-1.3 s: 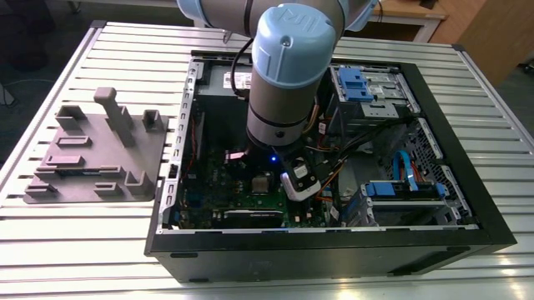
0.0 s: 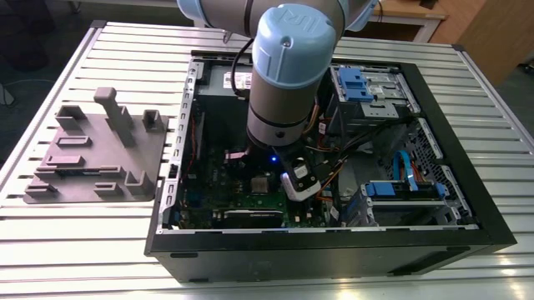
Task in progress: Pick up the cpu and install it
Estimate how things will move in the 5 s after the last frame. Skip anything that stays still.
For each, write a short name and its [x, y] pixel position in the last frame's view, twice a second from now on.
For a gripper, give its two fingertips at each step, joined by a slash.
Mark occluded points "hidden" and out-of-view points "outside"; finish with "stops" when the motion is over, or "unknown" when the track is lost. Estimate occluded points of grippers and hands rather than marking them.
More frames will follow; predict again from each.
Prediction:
gripper: [277, 188]/[251, 188] [277, 187]/[251, 187] [277, 185]/[251, 185] [273, 183]/[256, 183] [267, 183]/[261, 183] [265, 183]/[264, 183] [265, 183]/[264, 183] [264, 183]/[264, 183] [265, 183]/[264, 183] [265, 178]/[265, 178] [266, 172]/[266, 172]

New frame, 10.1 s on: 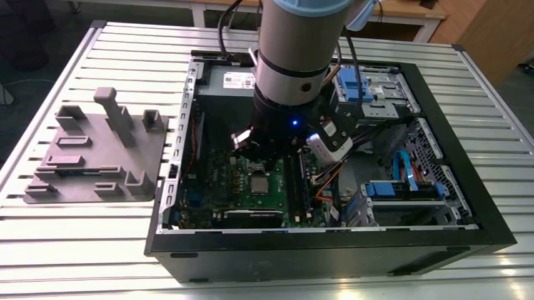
gripper: [270, 169]/[270, 169] [275, 167]/[275, 167] [276, 164]/[276, 164] [276, 165]/[276, 165] [276, 165]/[276, 165] [275, 162]/[275, 163] [275, 163]/[274, 164] [275, 161]/[274, 161] stops

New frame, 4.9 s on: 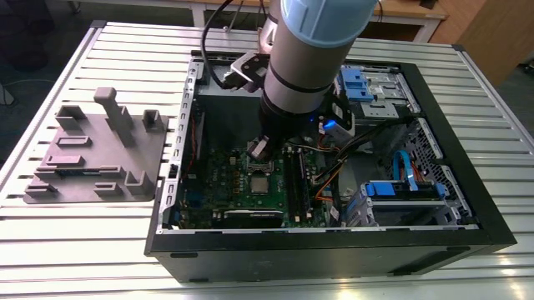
gripper: [271, 159]/[271, 159] [271, 158]/[271, 158] [275, 153]/[275, 153] [278, 152]/[278, 152] [280, 150]/[280, 150] [279, 150]/[279, 151] [279, 150]/[279, 150] [282, 147]/[282, 147] stops

